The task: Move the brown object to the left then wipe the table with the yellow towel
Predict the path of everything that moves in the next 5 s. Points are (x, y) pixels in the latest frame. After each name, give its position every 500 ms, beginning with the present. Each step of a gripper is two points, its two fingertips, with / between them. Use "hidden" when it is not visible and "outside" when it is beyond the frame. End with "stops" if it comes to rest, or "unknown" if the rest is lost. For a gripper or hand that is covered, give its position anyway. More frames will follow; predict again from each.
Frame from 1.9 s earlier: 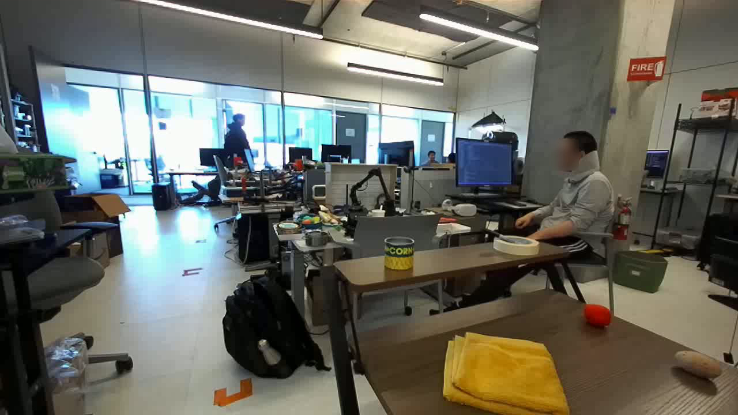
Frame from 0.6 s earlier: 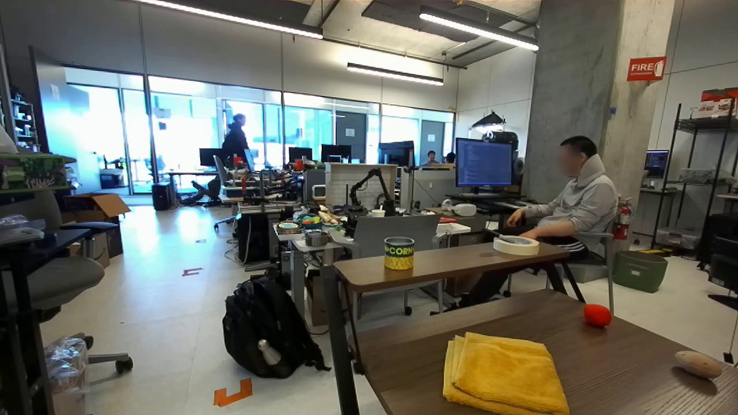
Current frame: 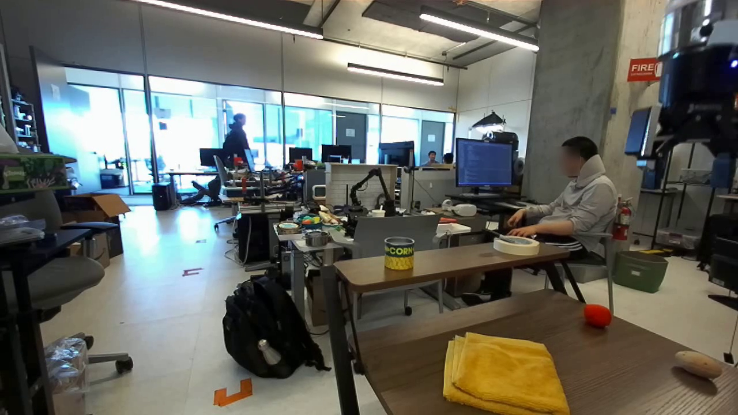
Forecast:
gripper: (718, 184)/(654, 185) (719, 204)/(660, 210) outside/(724, 216) outside outside/(723, 280) outside/(716, 328) outside/(706, 336) (737, 354)/(697, 359) (713, 347)/(676, 352) (715, 350)/(677, 355) (715, 354)/(677, 359)

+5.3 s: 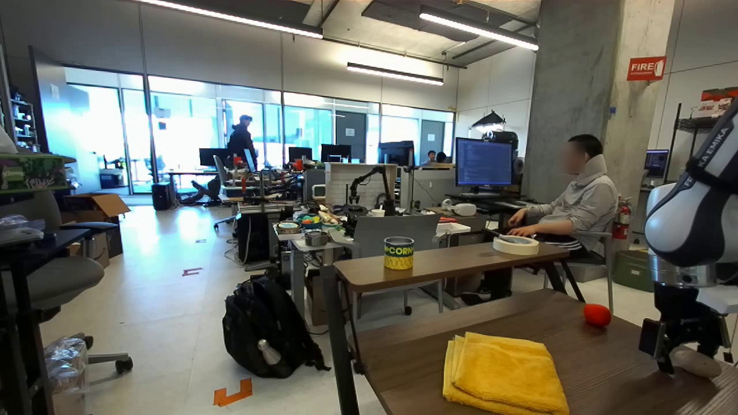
brown potato: (695, 363) (695, 365) (715, 382) (722, 389) (727, 394) (727, 399) (723, 397) (666, 378) (562, 368) (551, 408) hidden
gripper: (705, 372)/(668, 379) (686, 381)/(671, 385) (694, 388)/(691, 390) (709, 373)/(688, 383) (719, 381)/(692, 396) (725, 396)/(708, 407) (719, 400)/(714, 404) (666, 388)/(662, 390) (559, 376)/(554, 379) outside outside

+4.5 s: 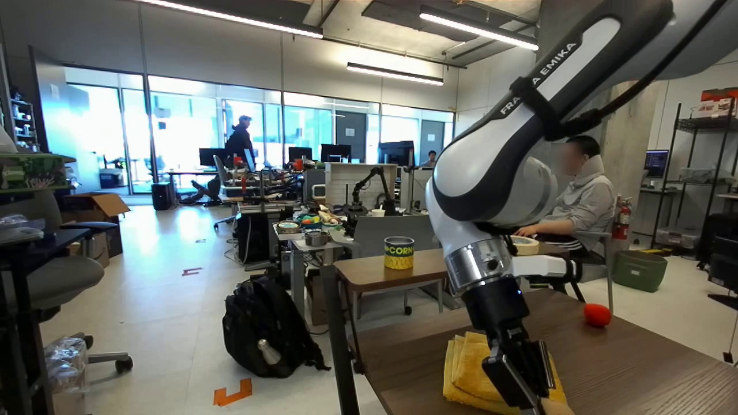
gripper: outside outside outside outside outside outside outside (504, 403)/outside (511, 320)/(493, 343) (522, 341)/(503, 362) (510, 359)/(488, 376)

